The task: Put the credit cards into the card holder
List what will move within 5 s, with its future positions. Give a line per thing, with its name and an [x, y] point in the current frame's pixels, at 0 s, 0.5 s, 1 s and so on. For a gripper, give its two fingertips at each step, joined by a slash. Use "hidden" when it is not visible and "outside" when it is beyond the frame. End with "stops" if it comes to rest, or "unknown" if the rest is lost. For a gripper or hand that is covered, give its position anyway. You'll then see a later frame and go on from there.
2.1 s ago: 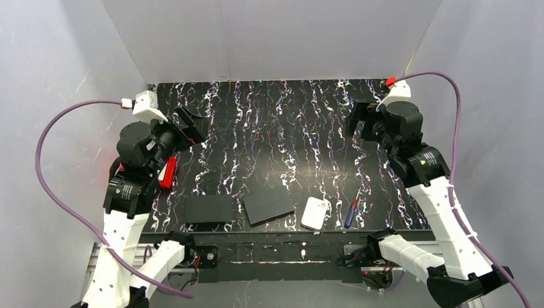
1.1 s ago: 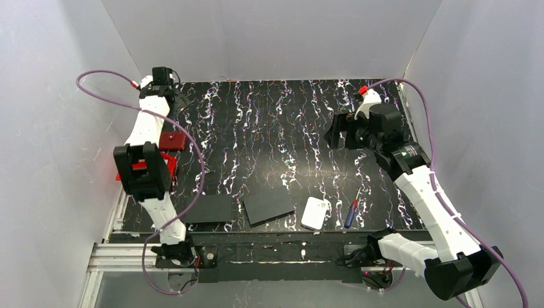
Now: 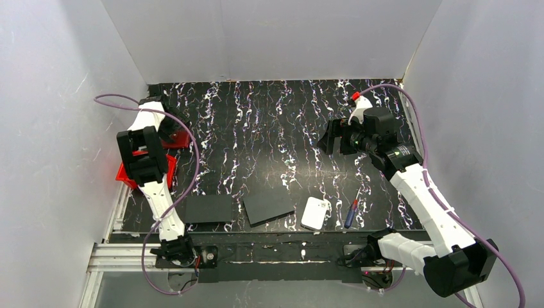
red card holder: [176, 140] [223, 144] [254, 147] [263, 151] [271, 155] [261, 150] [247, 145] stops
left gripper: [176, 139]/[169, 140] [228, 139]/[217, 144] [260, 141]/[248, 149] [263, 148]/[253, 156] [266, 155]/[259, 164] [260, 146]/[251, 158] [247, 140]/[238, 154] [241, 141]/[234, 152] stops
right gripper: [320, 149]/[342, 153] [318, 151]/[340, 155] [312, 152]/[332, 156] [300, 151]/[315, 156] [288, 151]/[298, 156] [272, 146]/[281, 151] [258, 144]/[267, 150] [253, 145]/[262, 151] stops

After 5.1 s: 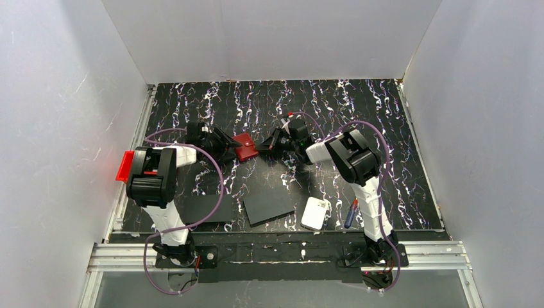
left gripper: [242, 145]/[235, 154] [245, 143]/[239, 150] [245, 143]/[241, 147] [244, 144]/[241, 147] [243, 146]/[240, 150] [242, 148]/[238, 152] [242, 148]/[238, 151] [244, 141]/[242, 144] [246, 136]/[245, 139] [247, 137]/[245, 139] [250, 143]/[245, 149]
right gripper: [257, 147]/[263, 151] [258, 148]/[263, 151] [258, 147]/[263, 150] [256, 147]/[261, 149] [252, 149]/[257, 150] [247, 150]/[252, 152] [251, 150]/[255, 152] [264, 146]/[269, 149] [261, 140]/[270, 143] [260, 138]/[266, 140] [266, 141]/[269, 143]

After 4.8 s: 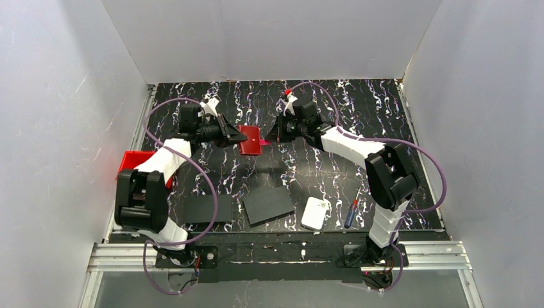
red card holder: [250, 140] [259, 154] [255, 156] [252, 157] [249, 157] [253, 158] [257, 158] [255, 161] stops
left gripper: [247, 138]/[246, 140] [253, 149]/[245, 159] [250, 150]/[238, 161] [253, 149]/[239, 158] [254, 151]/[237, 156] [249, 157]/[238, 160] [244, 162]/[238, 163] [243, 165]/[237, 166] [235, 163]/[227, 165] [192, 150]/[180, 154] [175, 161]/[163, 162]
right gripper: [264, 139]/[268, 141] [269, 144]/[271, 145] [259, 142]/[261, 143] [257, 141]/[259, 143] [257, 141]/[260, 143] [268, 146]/[273, 147] [275, 151]/[281, 151] [261, 158]/[270, 156] [261, 159]/[270, 156] [257, 157]/[267, 155] [251, 177]/[265, 177]

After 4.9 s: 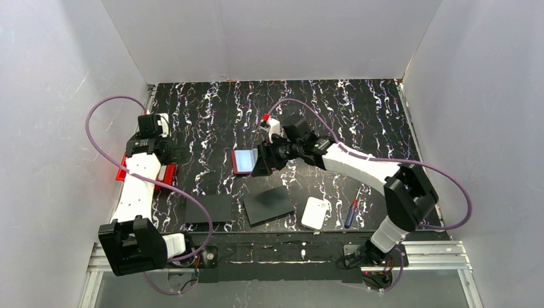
left gripper: [174, 159]/[163, 161] [176, 168]/[164, 168] [171, 170]/[160, 170] [165, 172]/[156, 172] [167, 173]/[157, 173] [170, 173]/[160, 173] [172, 173]/[162, 173] stops
right gripper: [252, 175]/[265, 174] [246, 186]/[264, 186] [246, 188]/[264, 188] stops

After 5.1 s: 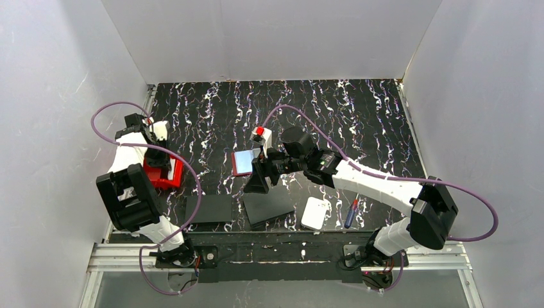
black credit card: hidden [165, 169] [164, 168] hidden [234, 145] [247, 143] [255, 142] [255, 142] [250, 157] [247, 160] [246, 160]
left gripper: [168, 171]/[164, 172] [167, 170]/[164, 170] [165, 167]/[163, 167] [162, 152]/[159, 152] [196, 145]/[194, 146] [241, 146]/[240, 148] [249, 145]/[249, 146] [252, 143]/[251, 145] [248, 156]/[247, 157] stops
right gripper: [243, 191]/[262, 191] [243, 191]/[262, 191] [243, 191]/[262, 192] [244, 192]/[262, 193] [255, 165]/[268, 169] [259, 142]/[266, 149] [259, 140]/[262, 143] [258, 140]/[259, 143] [268, 155]/[272, 156] [269, 160]/[275, 162] [268, 161]/[274, 162]

